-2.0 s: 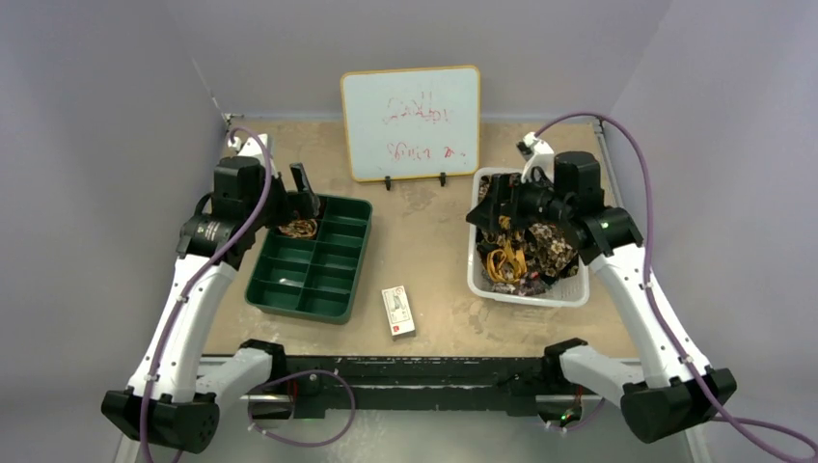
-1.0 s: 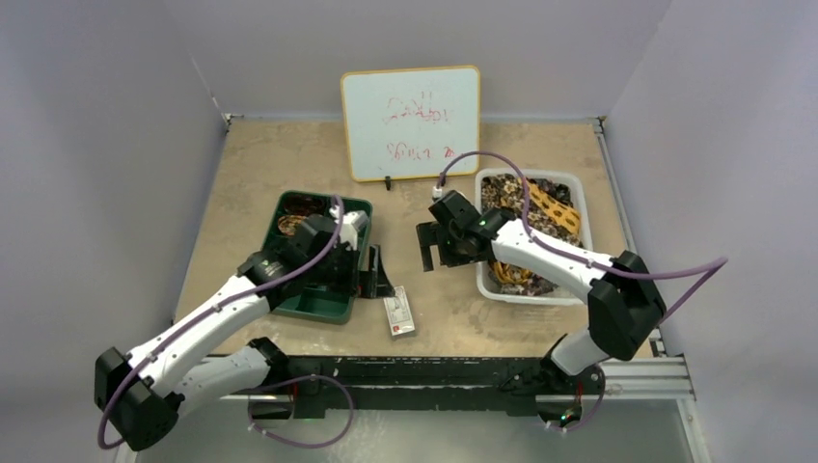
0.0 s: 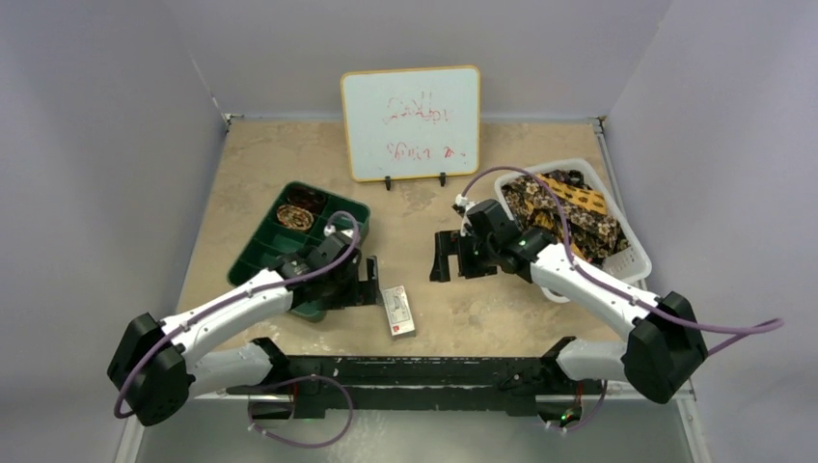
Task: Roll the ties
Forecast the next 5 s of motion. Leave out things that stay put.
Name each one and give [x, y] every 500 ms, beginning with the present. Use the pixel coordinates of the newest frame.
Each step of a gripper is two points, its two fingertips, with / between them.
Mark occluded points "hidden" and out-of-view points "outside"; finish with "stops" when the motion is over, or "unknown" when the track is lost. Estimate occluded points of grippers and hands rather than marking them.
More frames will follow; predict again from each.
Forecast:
green compartment tray: [299, 249] [273, 227] [269, 223] [267, 221] [265, 222] [271, 218] [277, 213] [278, 206] [278, 199] stops
small white box: [399, 312] [399, 312] [399, 312] [399, 312] [399, 312] [399, 312] [399, 312] [399, 312] [399, 312] [400, 306] [408, 268]
robot's left gripper: [343, 303]/[379, 299] [298, 268]/[332, 254] [278, 267]/[310, 243] [213, 258]/[242, 226] [218, 254]/[247, 227] [233, 215]/[256, 192] [239, 191]/[259, 168] [262, 211]/[289, 189] [287, 260]/[312, 235] [284, 237]/[311, 216] [279, 247]/[308, 226]
robot's right gripper: [433, 276]/[464, 272] [430, 282]/[460, 278] [430, 284]/[460, 279] [430, 283]/[459, 274] [436, 290]/[465, 280] [434, 288]/[464, 277] [436, 290]/[466, 280] [419, 283]/[448, 274] [407, 312]/[433, 305] [394, 352]/[420, 338] [366, 355]/[394, 338]

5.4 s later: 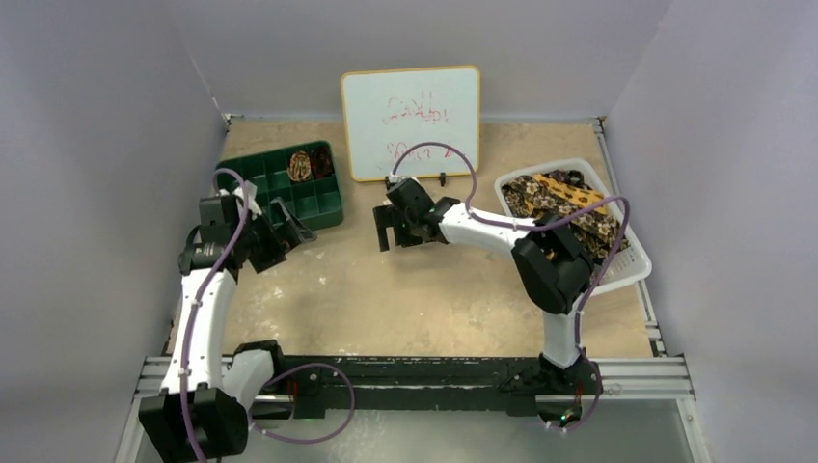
small white box: [415, 235] hidden [412, 206] [412, 206] [412, 206] [412, 206] [412, 206] [412, 206] hidden hidden [412, 206]
brown floral tie: [566, 219] [566, 219] [566, 219] [566, 219] [566, 219] [566, 219] [566, 219] [556, 212] [473, 249] [413, 274] [404, 274]
robot's left gripper: [287, 255]/[315, 235] [297, 260]/[323, 241] [300, 254]/[325, 235] [307, 252]/[330, 237] [310, 252]/[333, 236] [313, 253]/[335, 238] [314, 253]/[336, 238] [314, 253]/[336, 238] [314, 255]/[336, 240] [285, 259]/[314, 239] [289, 264]/[317, 243]
robot's right gripper: [382, 247]/[413, 240] [357, 240]/[387, 234] [394, 220]/[425, 217] [485, 187]/[524, 194] [527, 205]/[553, 213] [529, 218]/[553, 224] [542, 231]/[543, 231] [547, 186]/[547, 186] [414, 240]/[414, 240] [319, 252]/[319, 252] [382, 260]/[413, 256]

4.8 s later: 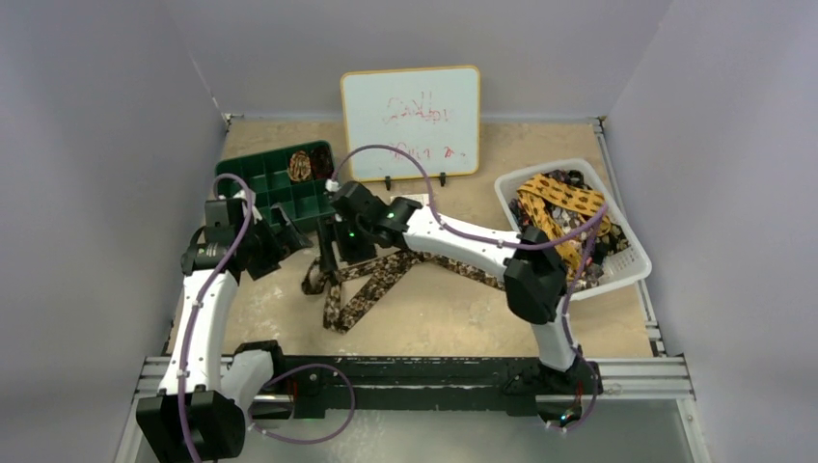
white basket of ties: [571, 230] [571, 230] [571, 230] [571, 217] [571, 189] [571, 176] stops
robot's left gripper: [281, 263]/[311, 242] [310, 271]/[334, 251] [317, 266]/[339, 248] [319, 266]/[341, 249] [319, 269]/[341, 250] [311, 277]/[333, 253] [307, 284]/[328, 258] [307, 286]/[328, 260] [306, 285]/[328, 260] [296, 272]/[320, 248] [298, 274]/[323, 250]
robot's right gripper: [324, 266]/[349, 260] [457, 269]/[494, 275] [525, 290]/[560, 314] [535, 274]/[565, 302] [522, 229]/[553, 250] [483, 224]/[514, 228] [426, 265]/[446, 243] [421, 263]/[439, 241] [435, 254]/[436, 252] [413, 297]/[415, 295] [432, 243]/[449, 234]

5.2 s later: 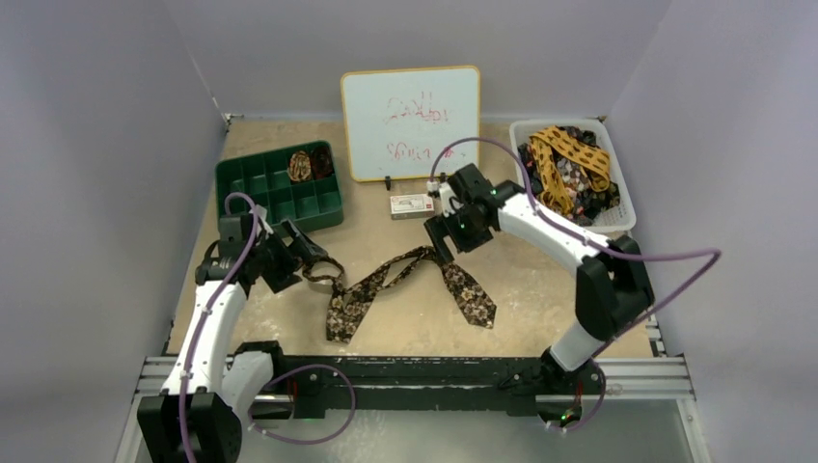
brown floral tie: [397, 284] [398, 285] [393, 288] [381, 291] [390, 283] [392, 282] [398, 282] [403, 281] stops
robot's right gripper: [440, 264]/[465, 250] [432, 271]/[456, 258] [442, 277]/[442, 277] [411, 305]/[412, 305] [450, 265]/[464, 263] [451, 268]/[464, 265] [469, 278]/[476, 278] [472, 266]/[478, 267] [437, 256]/[453, 245] [451, 290]/[466, 285] [467, 284]/[467, 284]

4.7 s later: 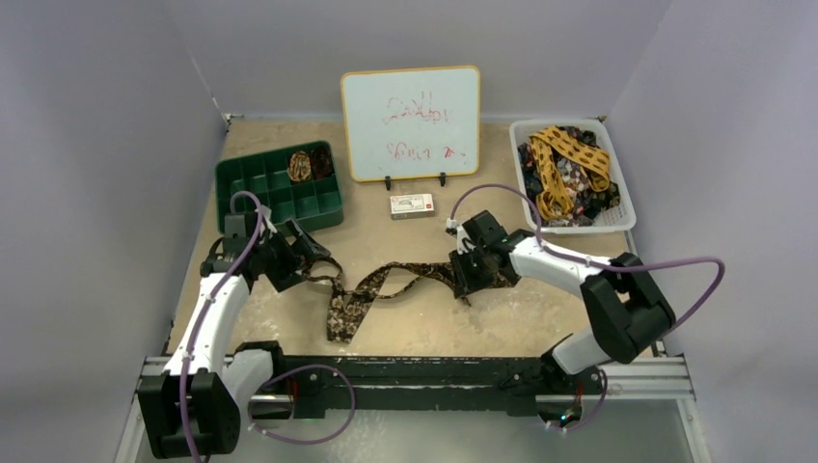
brown floral tie: [404, 281] [410, 280] [421, 276] [423, 275] [423, 275] [422, 269] [421, 258] stops
robot's left gripper: [306, 276]/[328, 252] [306, 276]/[329, 252] [312, 278]/[332, 256] [318, 283]/[336, 264] [319, 284]/[331, 268] [316, 260]/[317, 259] [300, 242]/[302, 241] [330, 274]/[341, 270] [315, 289]/[335, 277] [320, 302]/[338, 287] [321, 300]/[339, 285]
robot's right gripper: [456, 294]/[460, 293] [475, 280]/[475, 280] [489, 267]/[489, 267] [488, 272]/[488, 272] [488, 272]/[488, 272] [491, 267]/[491, 267] [500, 257]/[501, 258] [504, 245]/[507, 246] [451, 223]/[467, 214] [413, 259]/[422, 231] [420, 267]/[424, 236]

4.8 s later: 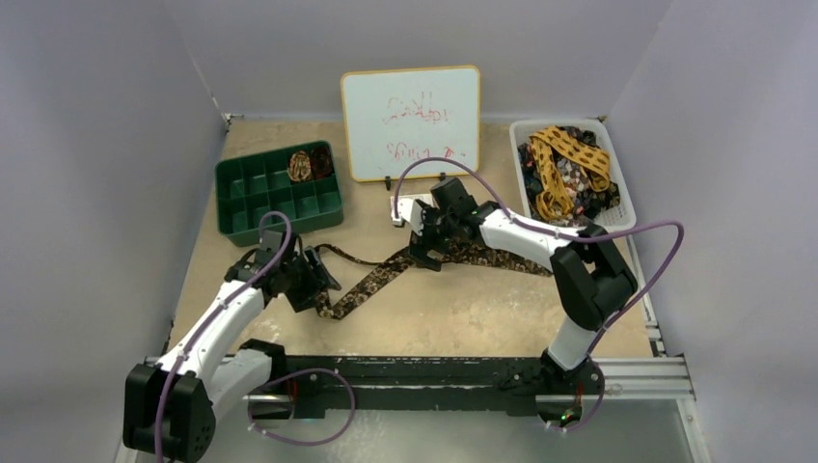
brown floral tie: [423, 262] [422, 265] [420, 278] [423, 285] [424, 288] [424, 287] [425, 287] [425, 287] [425, 287] [426, 288] [433, 277]
robot's left gripper: [320, 301]/[339, 286] [320, 299]/[338, 285] [317, 299]/[336, 284] [320, 277]/[341, 269] [328, 260]/[345, 260] [345, 254]/[347, 254] [343, 261]/[349, 261] [336, 254]/[349, 257] [336, 252]/[349, 254] [348, 262]/[350, 263] [362, 259]/[363, 260]
robot's right gripper: [417, 264]/[422, 233] [421, 260]/[423, 247] [425, 289]/[425, 289] [441, 295]/[441, 295] [442, 295]/[442, 295] [443, 295]/[443, 295] [443, 295]/[443, 295] [443, 295]/[443, 295] [443, 296]/[443, 296] [445, 296]/[445, 296] [446, 284]/[446, 284]

